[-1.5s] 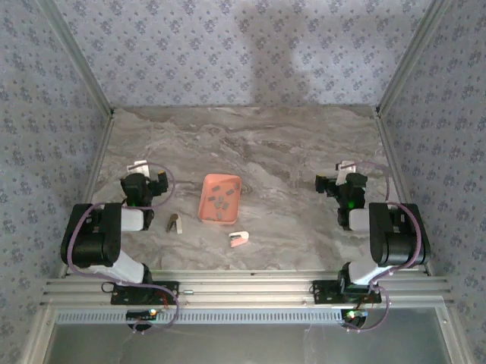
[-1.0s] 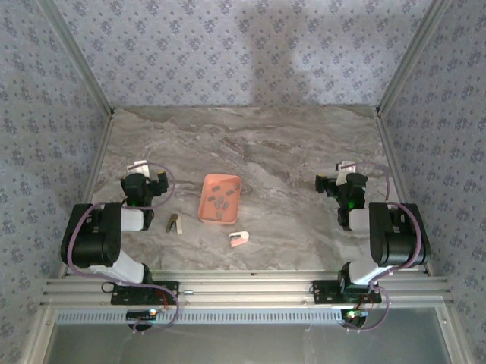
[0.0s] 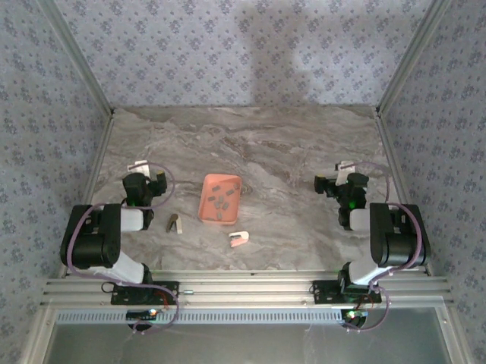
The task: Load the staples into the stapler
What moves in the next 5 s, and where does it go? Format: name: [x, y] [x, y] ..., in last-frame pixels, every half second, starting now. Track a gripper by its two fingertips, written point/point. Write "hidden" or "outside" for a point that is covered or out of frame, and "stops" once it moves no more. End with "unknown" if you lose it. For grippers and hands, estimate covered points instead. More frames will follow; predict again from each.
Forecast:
pink and white stapler: [238, 238] [238, 238] [238, 238] [238, 238] [240, 238] [243, 237] [243, 199] [241, 193] stops
robot's left gripper: [136, 177]/[158, 174] [148, 147]/[167, 146] [174, 191]/[189, 190] [172, 193]/[187, 191] [172, 192]/[187, 190] [181, 190]/[196, 190] [209, 189]/[220, 191] [227, 187]/[236, 190] [231, 187]/[239, 189] stops
robot's right gripper: [320, 175]/[345, 175] [275, 171]/[296, 152] [253, 233]/[258, 207] [247, 246]/[246, 225] [243, 246]/[241, 232] [247, 244]/[246, 236] [244, 208]/[248, 201] [240, 196]/[245, 191] [238, 196]/[243, 190] [237, 196]/[242, 190] [236, 200]/[248, 188]

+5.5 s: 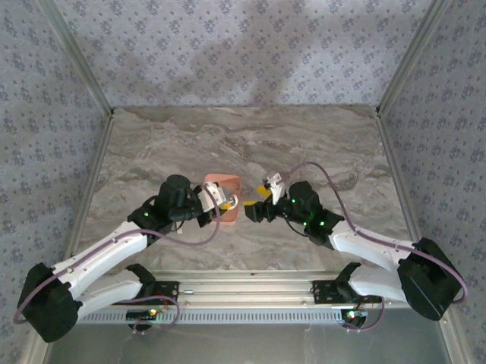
pink and white stapler: [229, 202] [230, 207] [231, 208] [227, 208] [228, 208] [230, 207] [231, 207] [232, 208] [232, 209] [232, 210] [239, 205]
robot's left gripper: [227, 199]/[229, 204] [226, 206]/[228, 211] [225, 206]/[227, 211] [227, 204]/[228, 209] [227, 203]/[228, 208] [228, 203]/[230, 209] [228, 204]/[230, 209] [229, 205]/[230, 210] [230, 207]/[231, 212] stops
robot's right gripper: [243, 203]/[257, 191] [233, 209]/[243, 201] [243, 205]/[253, 202] [247, 208]/[257, 206] [244, 210]/[254, 199] [241, 210]/[250, 198] [236, 209]/[245, 197] [243, 210]/[252, 193] [236, 216]/[239, 197] [231, 219]/[231, 205] [232, 214]/[232, 207]

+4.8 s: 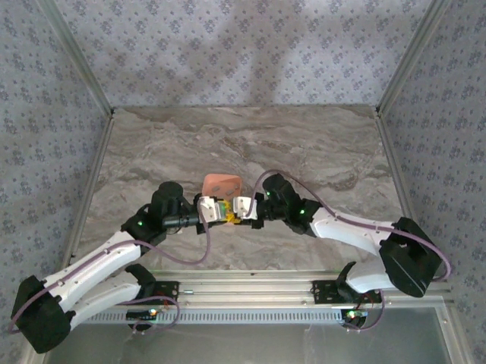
pink and white stapler: [233, 210] [251, 194] [263, 197] [270, 199] stops
brown and cream stapler: [175, 223] [175, 223] [175, 223] [175, 223] [175, 223] [175, 223] [175, 223] [176, 223] [176, 223] [179, 218] [194, 209]
robot's left gripper: [231, 208]/[232, 214] [222, 187]/[231, 204] [199, 188]/[216, 193] [178, 196]/[195, 194] [169, 207]/[185, 202] [167, 214]/[184, 210] [168, 219]/[184, 215] [169, 225]/[185, 221] [170, 229]/[184, 225] [172, 224]/[181, 222] [191, 211]/[198, 207]
robot's right gripper: [230, 217]/[230, 209] [246, 202]/[249, 197] [267, 192]/[272, 192] [268, 196]/[273, 197] [263, 196]/[276, 198] [264, 194]/[277, 196] [265, 201]/[277, 202] [263, 200]/[275, 201] [262, 200]/[274, 201] [262, 199]/[274, 199] [253, 191]/[267, 185]

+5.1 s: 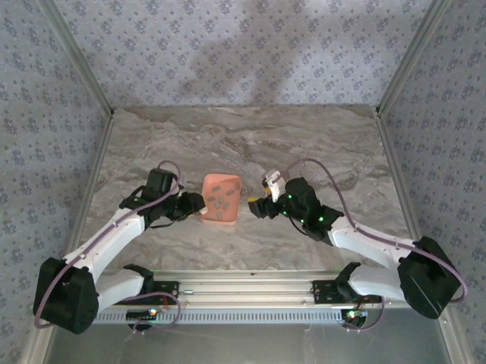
brown and cream stapler: [198, 207] [210, 203] [221, 203] [225, 216] [230, 213] [238, 203] stops
robot's left gripper: [198, 209]/[204, 205] [205, 202]/[211, 201] [221, 210]/[223, 215] [225, 217]/[226, 224] [225, 213]/[227, 228] [214, 198]/[223, 211] [227, 203]/[234, 216] [232, 204]/[237, 213] [234, 206]/[237, 212] [234, 207]/[236, 210] [231, 200]/[233, 202]
robot's right gripper: [249, 199]/[263, 188] [248, 207]/[259, 191] [240, 208]/[247, 190] [229, 223]/[228, 209] [228, 218]/[228, 214] [243, 198]/[245, 197] [243, 199]/[245, 200] [242, 201]/[245, 202] [242, 200]/[244, 202] [241, 200]/[245, 202] [253, 196]/[263, 194]

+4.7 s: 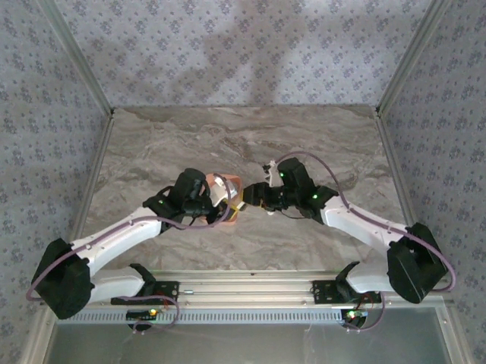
brown and cream stapler: [238, 205] [240, 198] [241, 193] [243, 190] [243, 189] [244, 189] [245, 192] stops
robot's left gripper: [234, 206]/[236, 209] [233, 200]/[235, 200] [235, 202]/[238, 201] [238, 198]/[240, 197] [240, 197]/[242, 196] [240, 197]/[242, 196] [229, 194]/[242, 195] [226, 193]/[241, 205] [229, 191]/[244, 204] [218, 182]/[234, 195] [206, 171]/[224, 179]
robot's right gripper: [241, 198]/[249, 201] [252, 202]/[261, 198] [246, 205]/[252, 200] [243, 202]/[248, 198] [245, 198]/[247, 197] [246, 198]/[246, 197] [250, 201]/[250, 201] [248, 205]/[248, 205] [247, 207]/[247, 207] [249, 211]/[249, 211] [253, 213]/[253, 213]

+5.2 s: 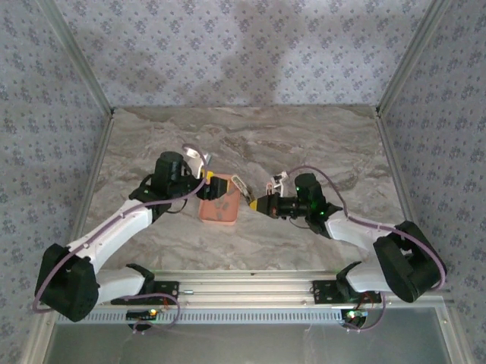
brown and cream stapler: [243, 190] [240, 185] [238, 183] [238, 184] [238, 185] [234, 184] [233, 187] [233, 188] [235, 189] [237, 190] [239, 191]
robot's left gripper: [213, 175]/[228, 182] [227, 171]/[236, 178] [232, 171]/[237, 176] [235, 174]/[237, 176] [234, 176]/[236, 178] [229, 176]/[232, 177] [228, 178]/[231, 179] [228, 180]/[231, 181] [230, 179]/[233, 180] [232, 180]/[235, 181] [236, 181]/[239, 182]
robot's right gripper: [251, 206]/[251, 206] [247, 200]/[247, 200] [246, 200]/[246, 200] [246, 201]/[246, 201] [245, 202]/[247, 203] [254, 197]/[263, 194] [265, 196]/[277, 189] [261, 192]/[273, 183] [252, 192]/[264, 181] [246, 191]/[257, 182] [241, 195]/[250, 186]

